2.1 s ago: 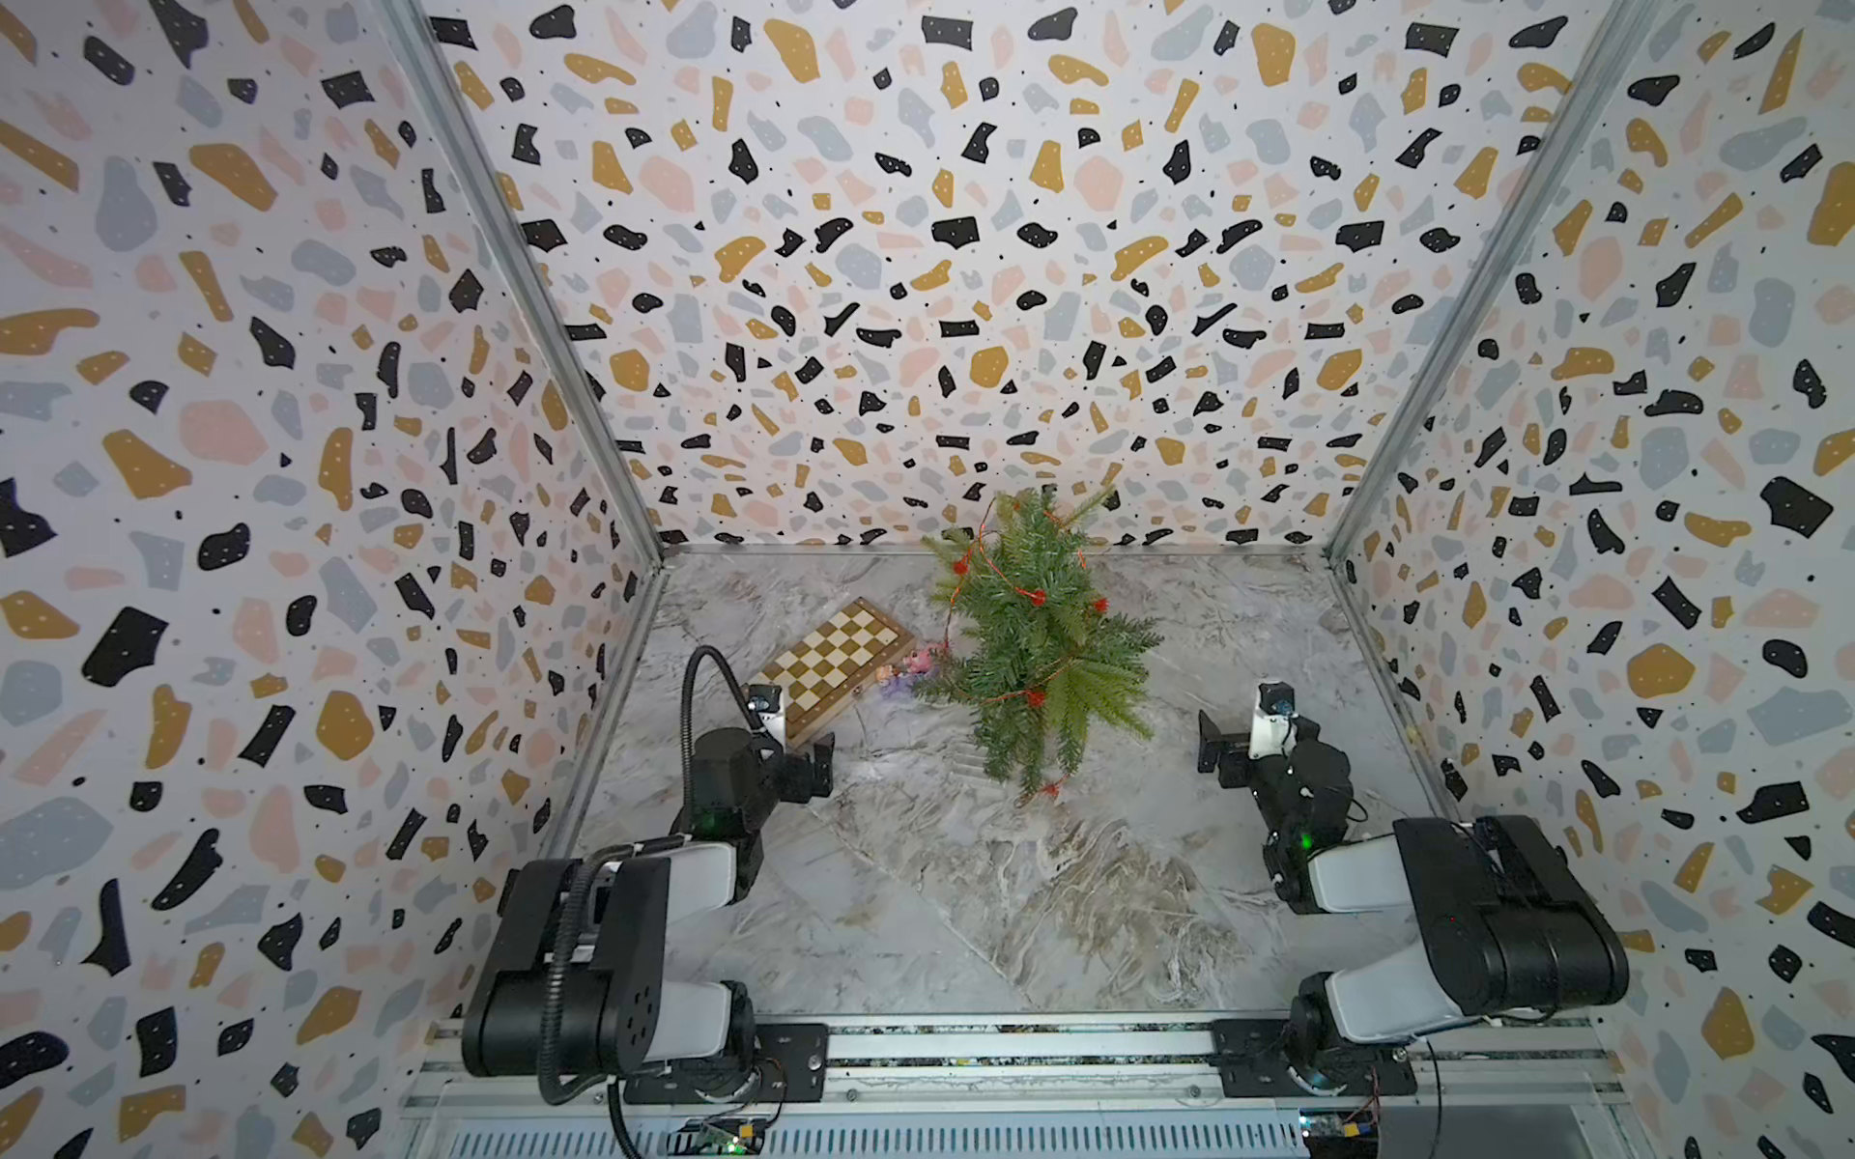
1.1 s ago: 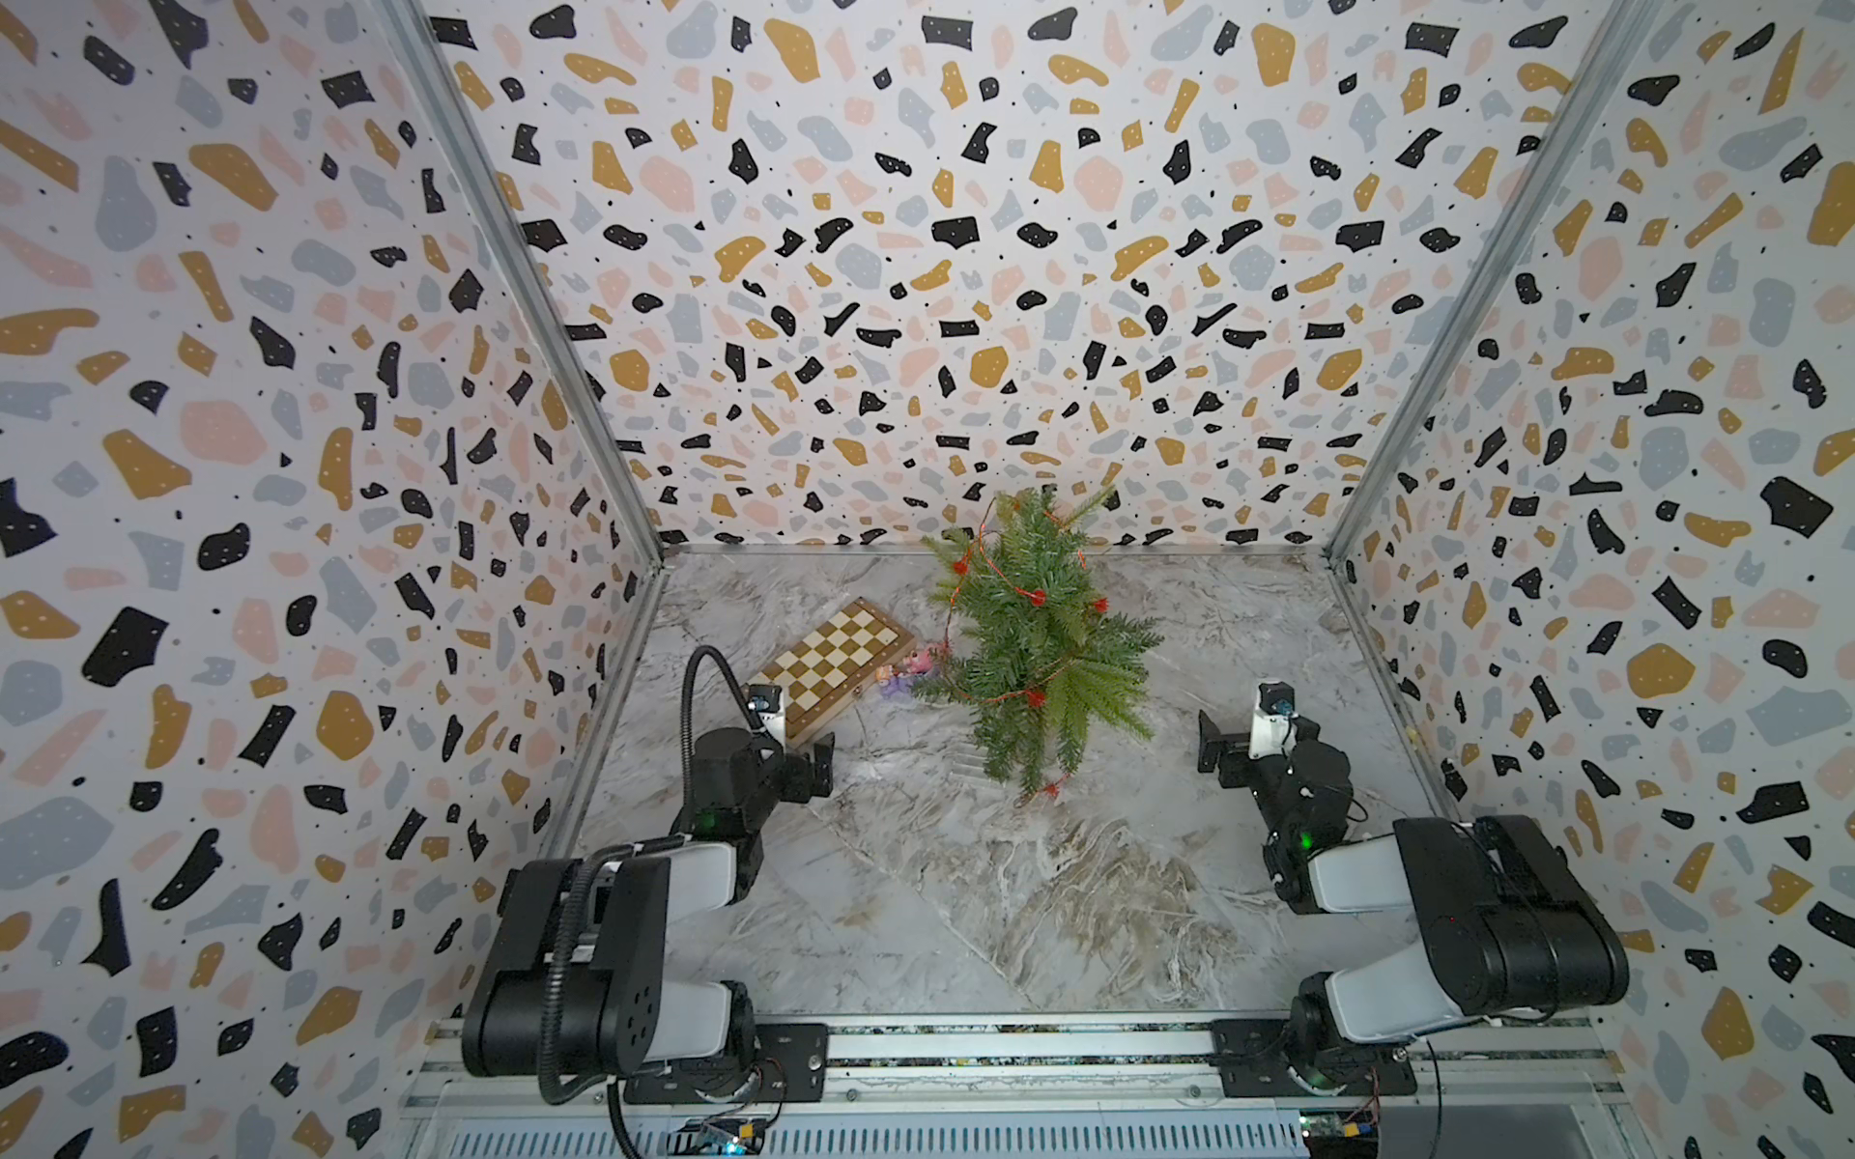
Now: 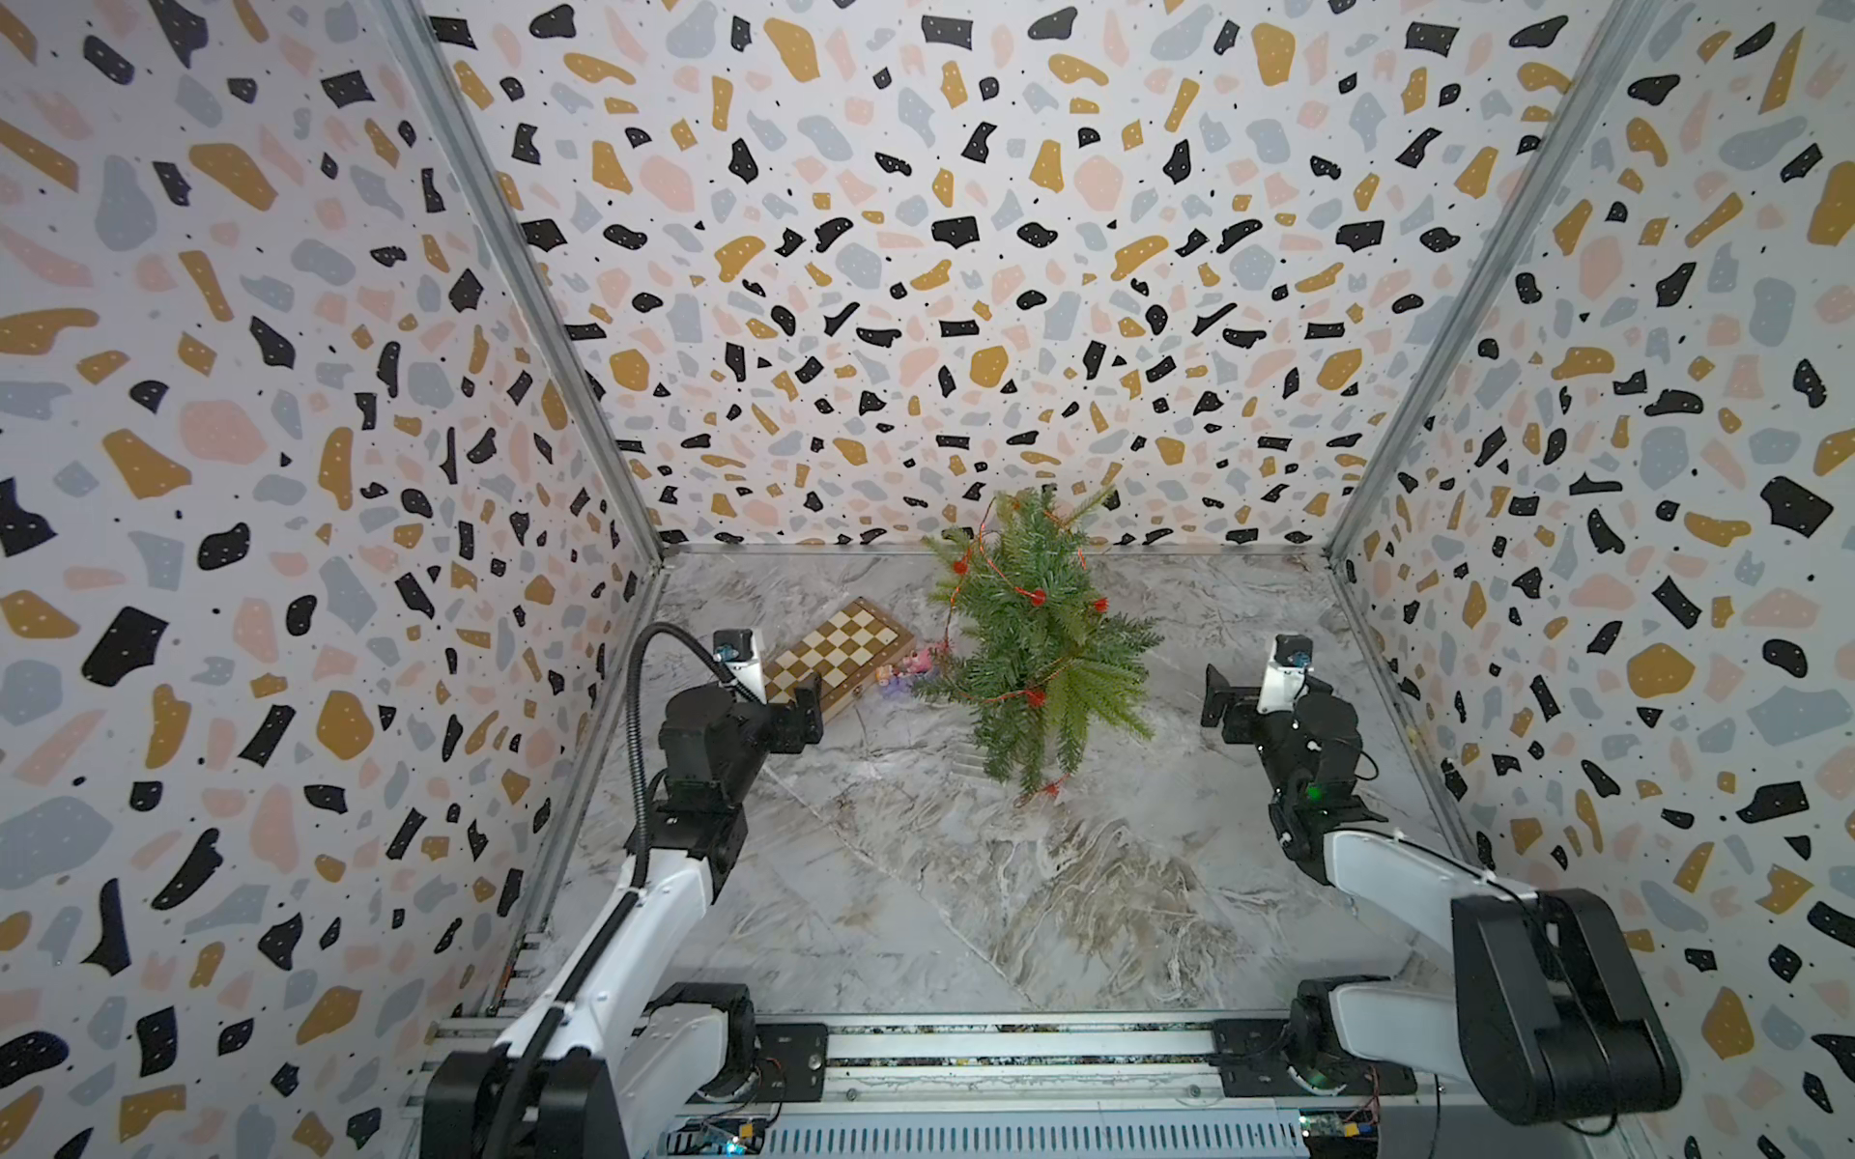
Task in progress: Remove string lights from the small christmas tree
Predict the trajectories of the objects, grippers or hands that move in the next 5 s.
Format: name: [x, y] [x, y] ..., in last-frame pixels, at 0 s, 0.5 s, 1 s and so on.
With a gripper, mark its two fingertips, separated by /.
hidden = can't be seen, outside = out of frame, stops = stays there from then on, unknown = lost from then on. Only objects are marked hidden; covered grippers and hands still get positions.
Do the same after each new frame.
robot's left gripper: [751, 677]/[815, 677] [759, 681]/[821, 659] [873, 644]/[924, 644] [956, 620]/[994, 619] [986, 565]/[1014, 561] [983, 561]/[1009, 556] [996, 561]/[1013, 557] [1013, 565]/[1019, 563] [1002, 556]/[1002, 556] [986, 546]/[987, 546] [976, 543]/[977, 544]
robot's right gripper: [1213, 669]/[1287, 671] [1202, 668]/[1264, 666] [1141, 694]/[1191, 658] [1126, 708]/[1173, 664] [1120, 715]/[1166, 671] [1119, 716]/[1166, 670] [1121, 713]/[1170, 668] stops

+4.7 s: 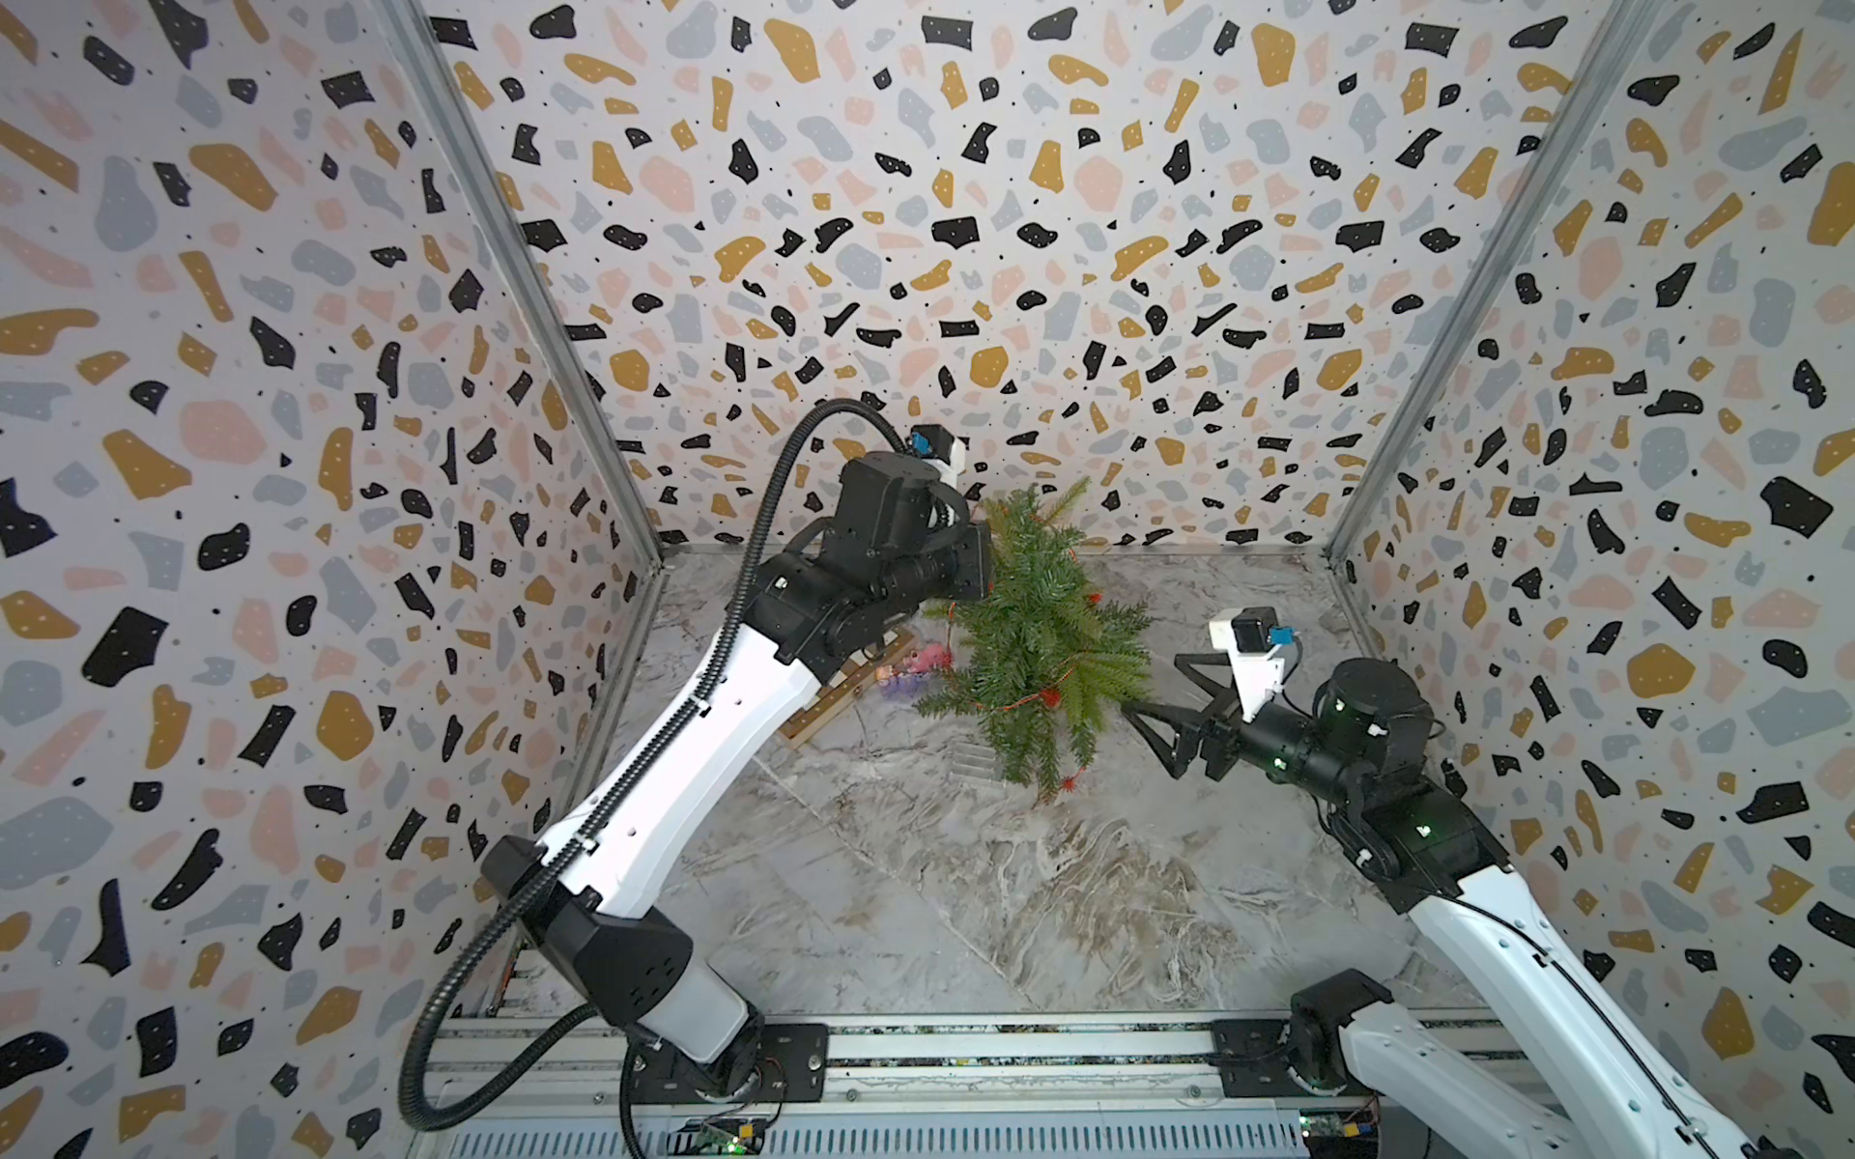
red string lights: [1020, 626] [1020, 623] [1017, 615] [1017, 606] [1024, 601] [1032, 596] [1037, 594] [1044, 590] [1055, 584] [1063, 590] [1070, 603]
robot's left gripper: [984, 540]/[985, 540] [969, 546]/[970, 546] [967, 509]/[968, 509] [973, 472]/[974, 472] [1017, 427]/[1018, 427] [1043, 406]/[1043, 407] [1058, 406]/[1059, 406] [1066, 403]/[1066, 404] [1078, 418]/[1079, 418] [1089, 448]/[1089, 448] [1083, 497]/[1083, 498]
robot's right gripper: [1123, 706]/[1173, 662] [1122, 692]/[1172, 650] [1119, 681]/[1169, 640] [1121, 663]/[1171, 623] [1108, 619]/[1161, 582] [1098, 526]/[1151, 486] [1074, 480]/[1113, 450] [1076, 479]/[1089, 470] [1097, 463]/[1100, 461] [1125, 472]/[1127, 471] [1125, 488]/[1126, 487]

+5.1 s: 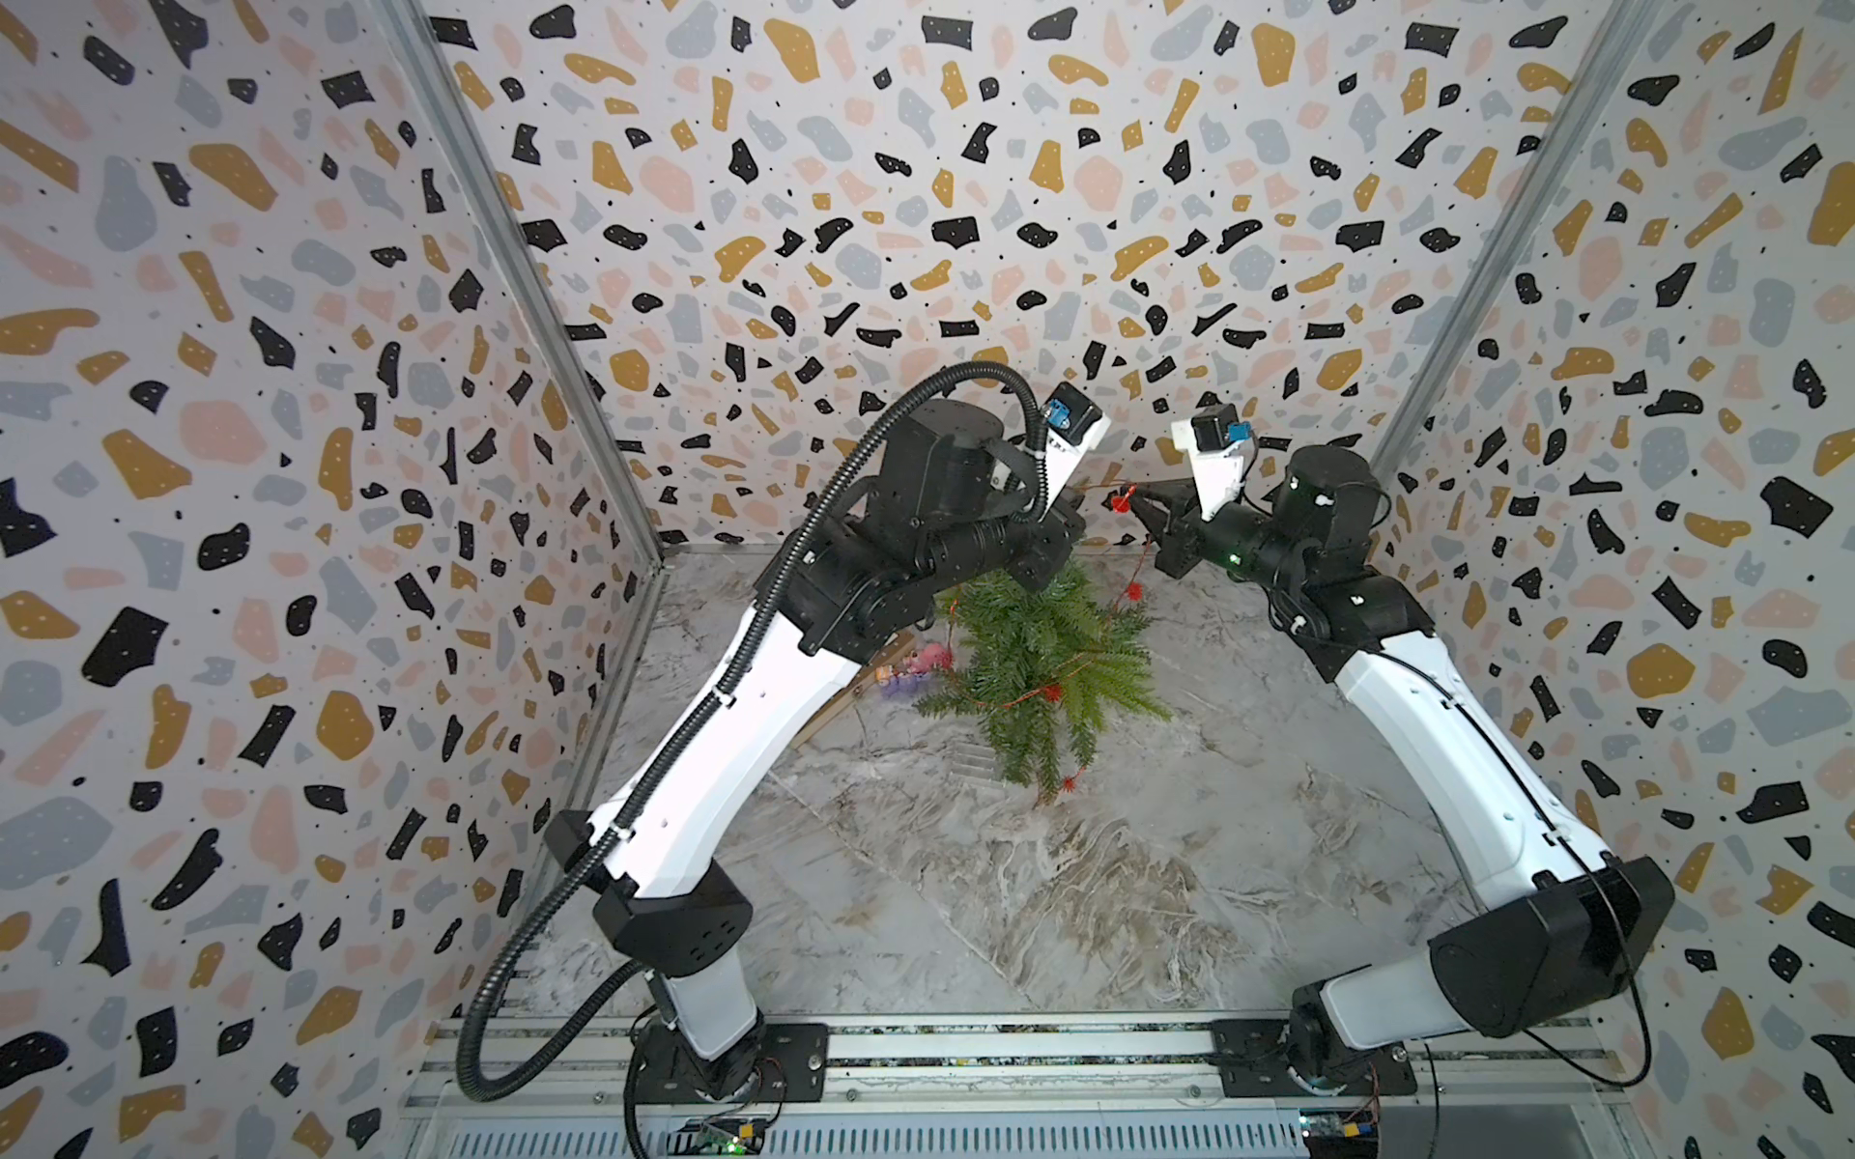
red string lights: [1072, 606] [1081, 614] [1087, 617] [1096, 617] [1101, 620] [1090, 626] [1058, 628] [1016, 639] [995, 669] stops
robot's left gripper: [1085, 502]/[1086, 502] [1094, 543]/[1095, 544] [1091, 597]/[1102, 609] [1043, 610]/[1072, 637] [980, 648]/[1016, 670] [954, 673]/[990, 688] [957, 681]/[993, 694] [929, 688]/[966, 694] [895, 683]/[933, 685] [911, 709]/[949, 709] [935, 720]/[966, 705]
robot's right gripper: [1125, 490]/[1126, 489] [1134, 509]/[1135, 508] [1134, 510]/[1136, 509] [1142, 516]/[1143, 514] [1147, 512]/[1148, 510] [1131, 531]/[1133, 529] [1081, 544]/[1081, 542] [1013, 549]/[1013, 547] [975, 582]/[976, 580] [976, 590]/[977, 587] [978, 605]/[978, 602]

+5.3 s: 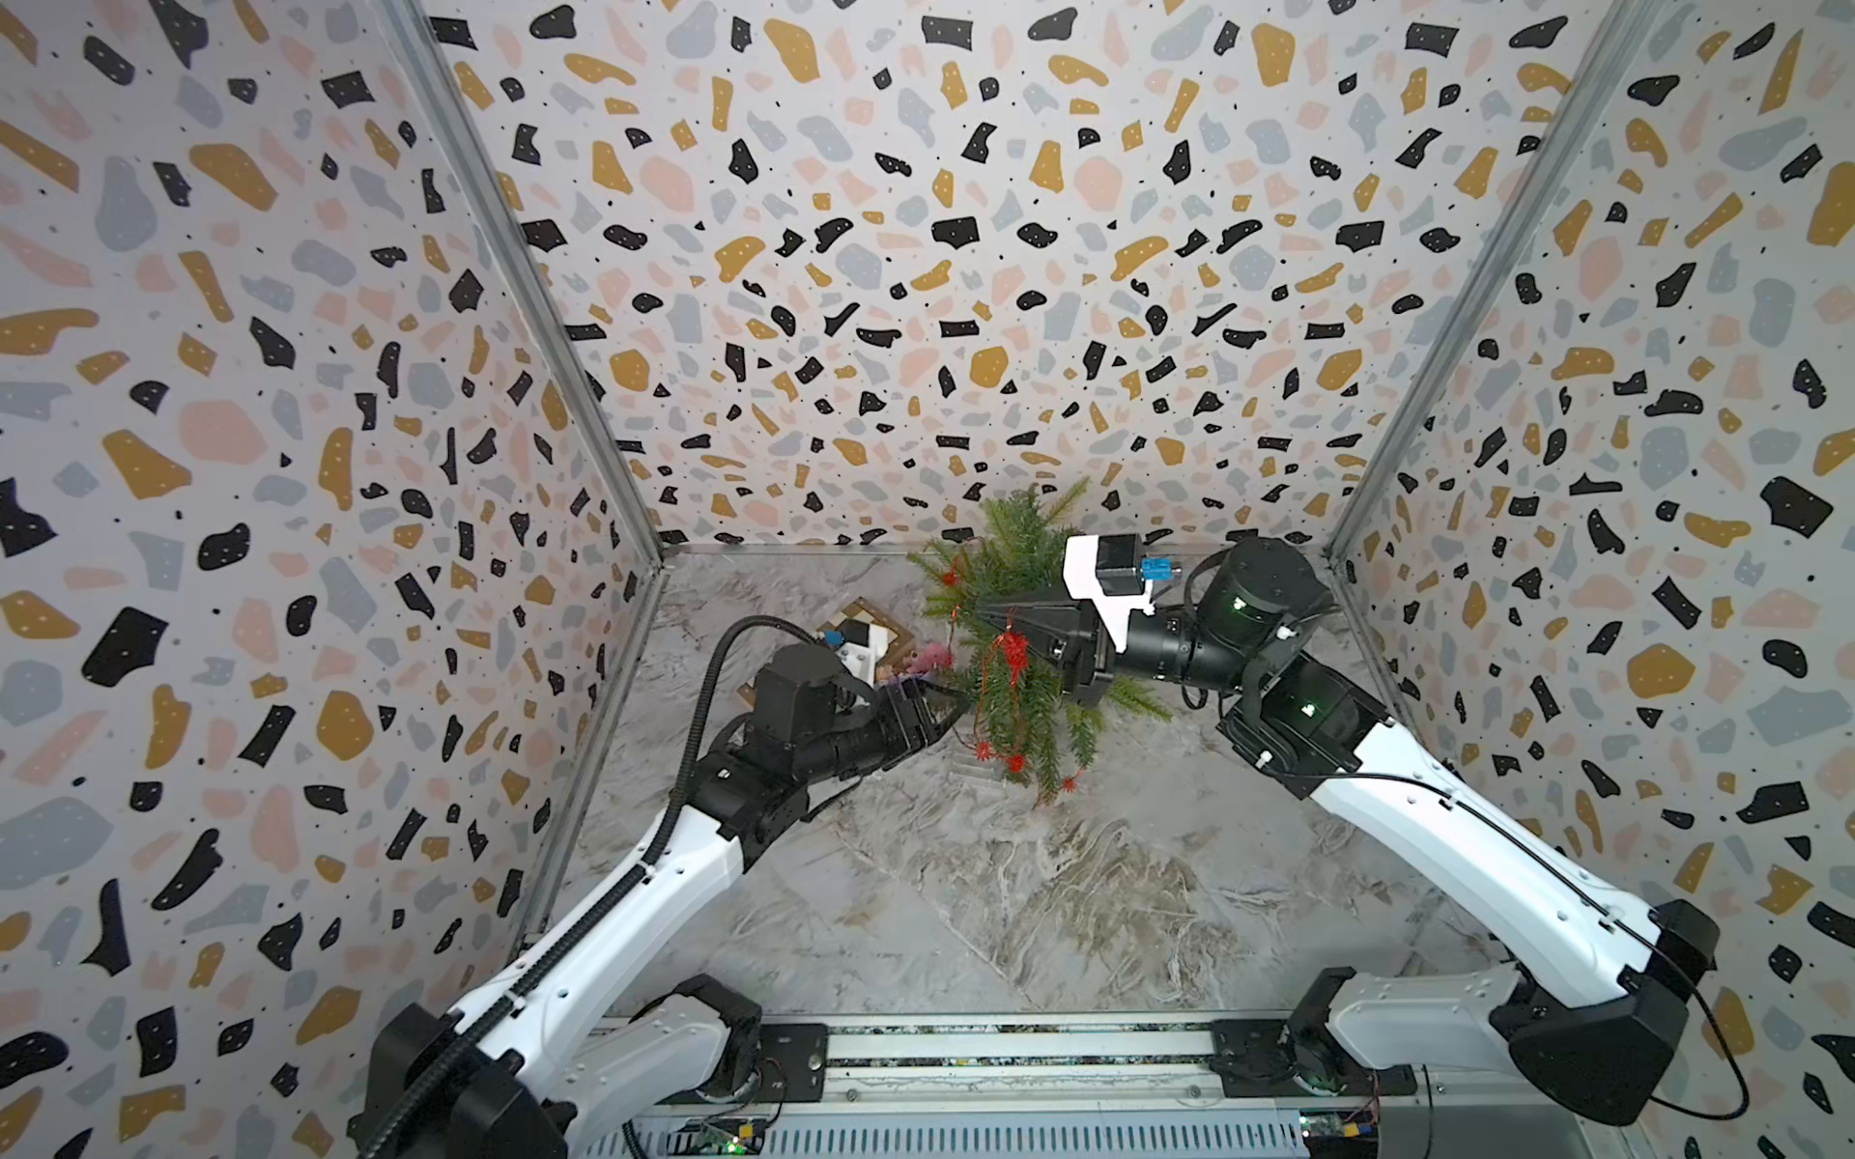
red string lights: [994, 687] [994, 693] [992, 694] [977, 692] [945, 695] [925, 704] [893, 707] [868, 730] [865, 738] [874, 732] [870, 713]
robot's left gripper: [937, 719]/[967, 701] [955, 718]/[975, 705] [966, 704]/[966, 704] [949, 683]/[950, 683] [910, 651]/[911, 651] [886, 613]/[887, 613] [869, 598]/[870, 598] [858, 600]/[859, 600] [856, 613]/[857, 613] [847, 605]/[848, 605] [838, 566]/[838, 566]
robot's right gripper: [976, 611]/[976, 608] [973, 616]/[974, 614] [972, 619]/[973, 617] [974, 626]/[974, 624] [959, 644]/[959, 642] [929, 694]/[929, 692] [876, 737]/[877, 735] [846, 797]/[849, 785] [850, 816]/[859, 777] [873, 802]/[888, 746] [949, 704]/[980, 650]

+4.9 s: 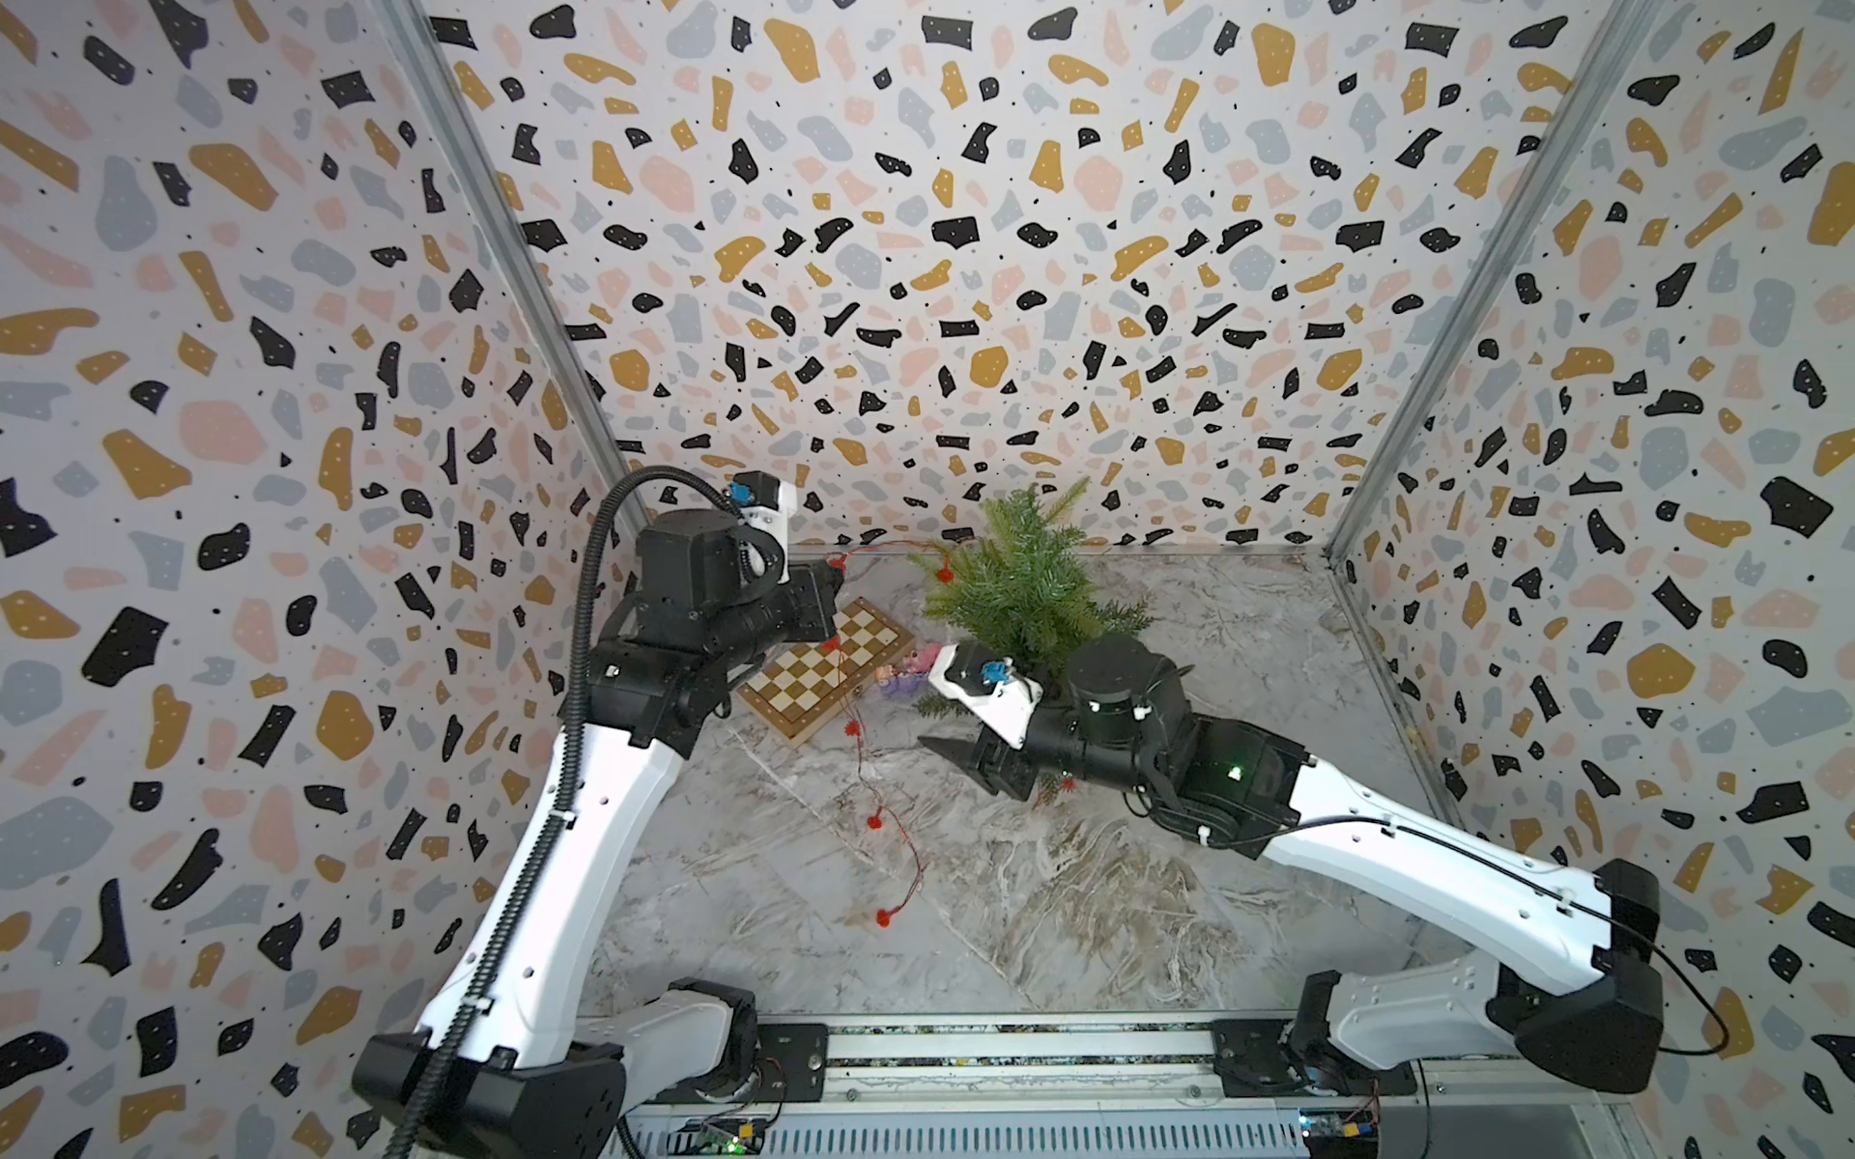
red string lights: [870, 719] [871, 681] [873, 642] [878, 609] [885, 574] [896, 545] [916, 535] [937, 525] [959, 523] [975, 521] [987, 519]
robot's left gripper: [839, 574]/[840, 574] [841, 533]/[841, 533] [846, 491]/[847, 491] [857, 471]/[858, 471] [865, 432]/[865, 432] [884, 404]/[885, 404] [908, 369]/[908, 369] [948, 367]/[949, 367] [992, 369]/[992, 369] [1021, 382]/[1022, 382] [1040, 389]/[1040, 389]
robot's right gripper: [924, 735]/[951, 677] [976, 664]/[1011, 613] [990, 643]/[1026, 593] [1007, 625]/[1043, 579] [1022, 588]/[1059, 546] [1066, 529]/[1103, 497] [1112, 473]/[1150, 447] [1093, 440]/[1124, 415] [1068, 448]/[1094, 423] [1031, 447]/[1054, 418] [1024, 445]/[1049, 421]

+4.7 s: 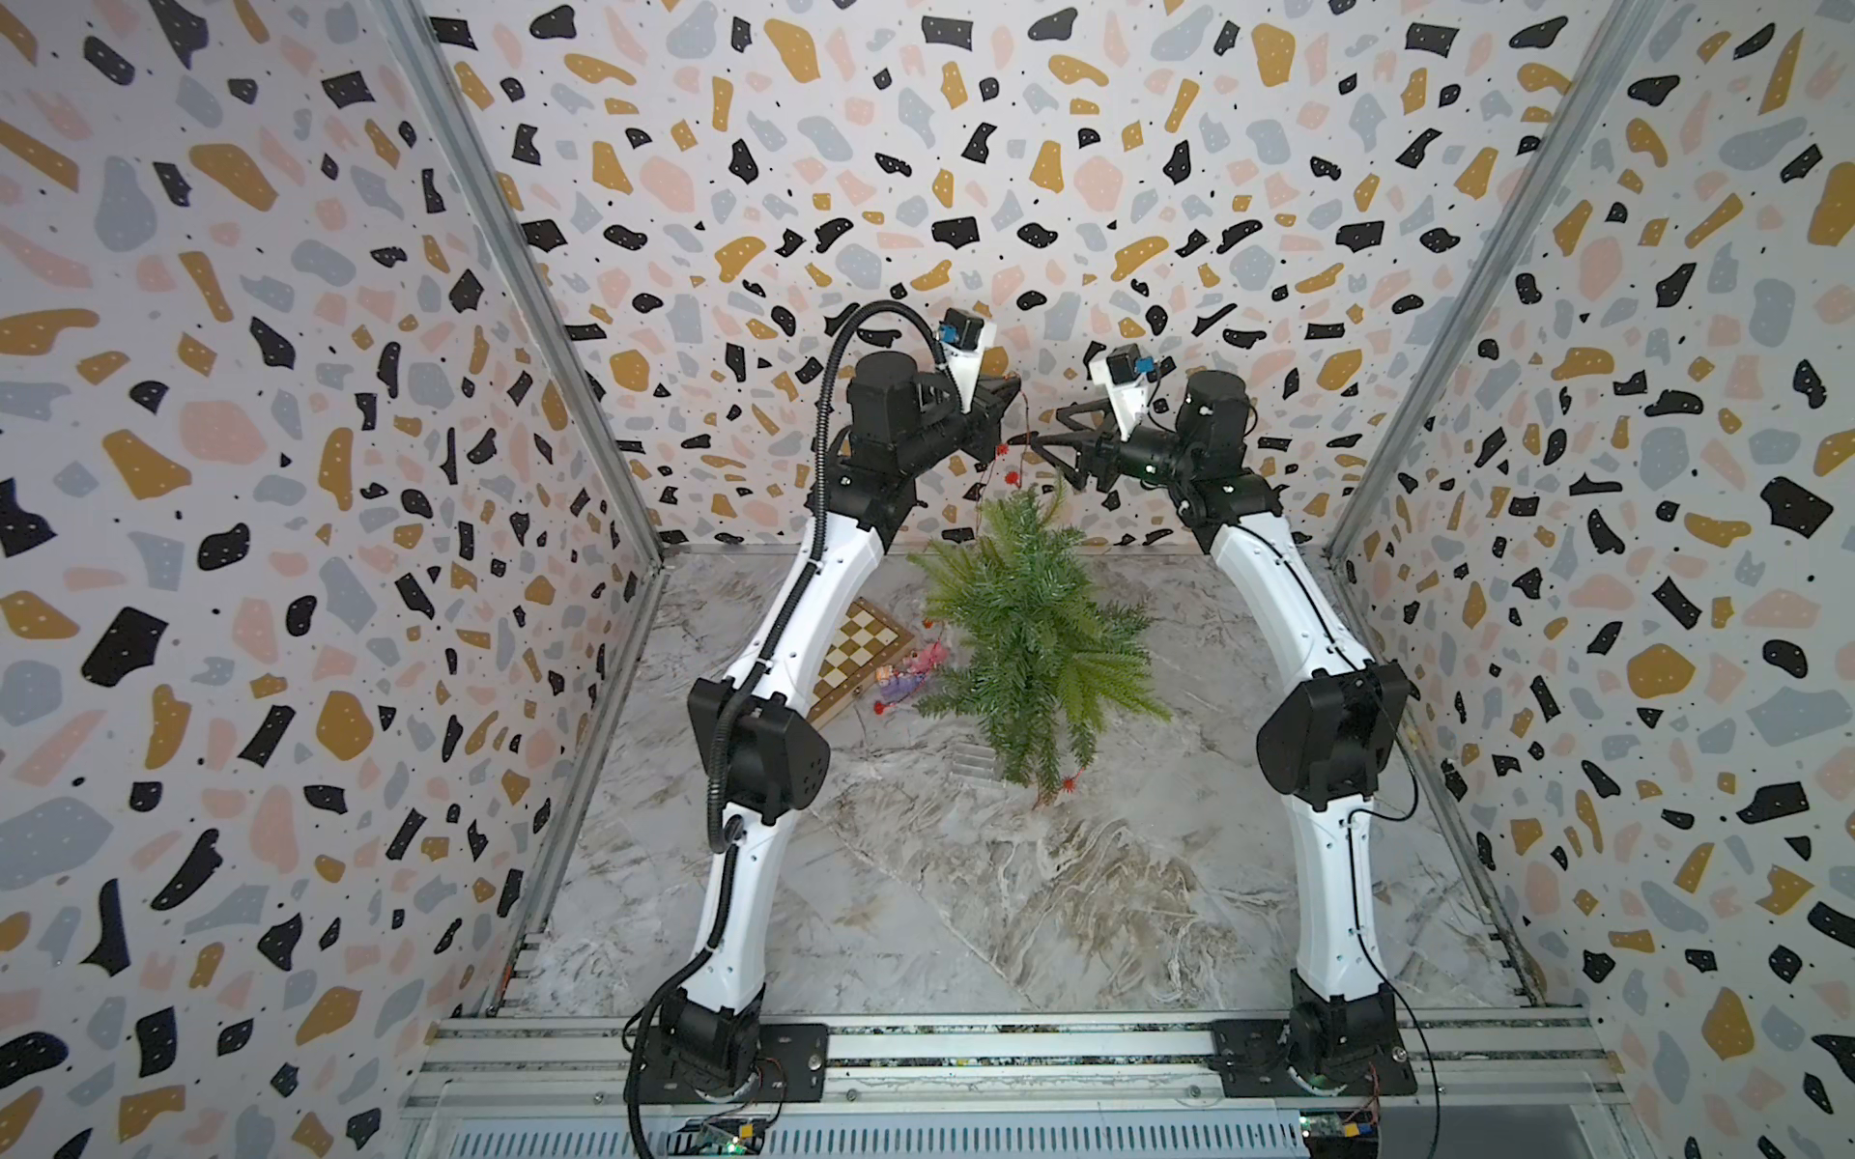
red string lights: [980, 519] [991, 519] [997, 516] [1013, 504] [1022, 503] [1031, 511] [1045, 511] [1079, 504] [1100, 500] [1111, 495] [1127, 478]
robot's left gripper: [1028, 384]/[1028, 385] [1043, 393]/[1043, 393] [1044, 396]/[1045, 396] [1045, 412]/[1046, 412] [1031, 405]/[1056, 420] [1012, 406]/[1052, 428] [954, 448]/[1004, 472] [933, 555]/[979, 575] [918, 576]/[963, 598] [912, 585]/[957, 606] [904, 599]/[949, 615]
robot's right gripper: [1031, 441]/[1055, 414] [1019, 443]/[1043, 421] [1047, 427]/[1052, 424] [1070, 403]/[1071, 402] [1086, 392]/[1087, 391] [1089, 389]/[1090, 389] [1095, 386]/[1096, 385] [1124, 354]/[1125, 354] [1143, 347]/[1145, 347] [1148, 350]/[1149, 349] [1176, 351]/[1178, 351]

